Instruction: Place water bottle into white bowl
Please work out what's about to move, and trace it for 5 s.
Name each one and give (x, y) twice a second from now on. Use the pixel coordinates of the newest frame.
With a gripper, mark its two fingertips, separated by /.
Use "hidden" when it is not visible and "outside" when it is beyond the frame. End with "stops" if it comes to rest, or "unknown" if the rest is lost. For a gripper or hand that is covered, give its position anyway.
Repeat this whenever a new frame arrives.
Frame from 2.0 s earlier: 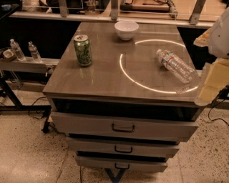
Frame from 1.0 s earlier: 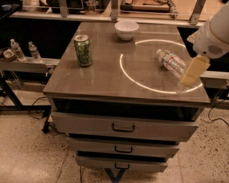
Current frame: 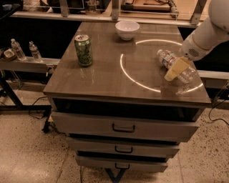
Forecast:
clear plastic water bottle: (177, 66) (175, 66) (173, 61) (172, 51) (166, 46) (157, 34) (149, 13) (140, 5) (134, 6) (132, 6) (131, 3)
robot gripper with yellow fingers: (168, 78)/(180, 50) (169, 75)/(177, 57) (169, 68)/(176, 53) (169, 59)/(175, 43) (162, 54)/(169, 39) (153, 43)/(160, 28) (146, 22)/(152, 7) (134, 13)/(142, 0) (129, 12)/(137, 1) (127, 12)/(135, 1) (124, 8)/(132, 0)

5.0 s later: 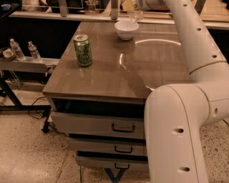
clear plastic water bottle: (131, 3) (131, 1) (128, 2) (125, 5) (124, 9) (124, 13) (124, 16) (123, 18) stops
robot gripper with yellow fingers: (124, 8)/(132, 0) (123, 4)/(132, 0) (121, 4)/(129, 1) (118, 7)/(127, 2) (117, 11)/(126, 6) (117, 15)/(126, 10) (117, 18)/(126, 13) (111, 21)/(133, 10) (112, 21)/(139, 8) (124, 17)/(151, 6) (148, 9)/(175, 2)

